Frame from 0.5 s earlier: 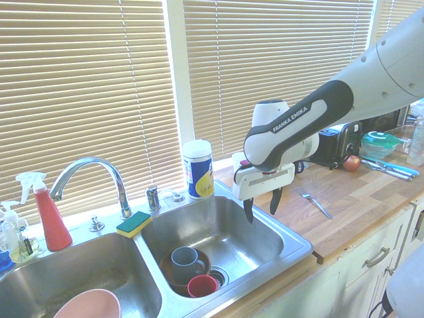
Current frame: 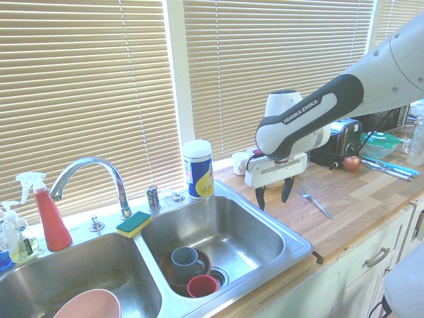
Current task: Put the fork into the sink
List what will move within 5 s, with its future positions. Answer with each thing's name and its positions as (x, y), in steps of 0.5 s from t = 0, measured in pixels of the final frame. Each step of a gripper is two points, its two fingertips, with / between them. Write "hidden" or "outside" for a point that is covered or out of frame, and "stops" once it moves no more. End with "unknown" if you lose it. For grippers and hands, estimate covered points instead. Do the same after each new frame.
silver fork: (317, 204) (317, 204) (317, 204) (317, 204) (317, 204) (317, 203) (316, 198) (310, 180) (266, 196) (225, 228) (223, 254)
white Franka gripper with black fingers: (262, 210)/(284, 203) (278, 208)/(299, 202) (294, 206)/(314, 201) (306, 205)/(325, 201) (312, 206)/(324, 204) (315, 205)/(320, 204) (315, 201)/(318, 200) (309, 183)/(311, 182) (265, 198)/(268, 197) (224, 229)/(226, 228) (221, 255)/(224, 254)

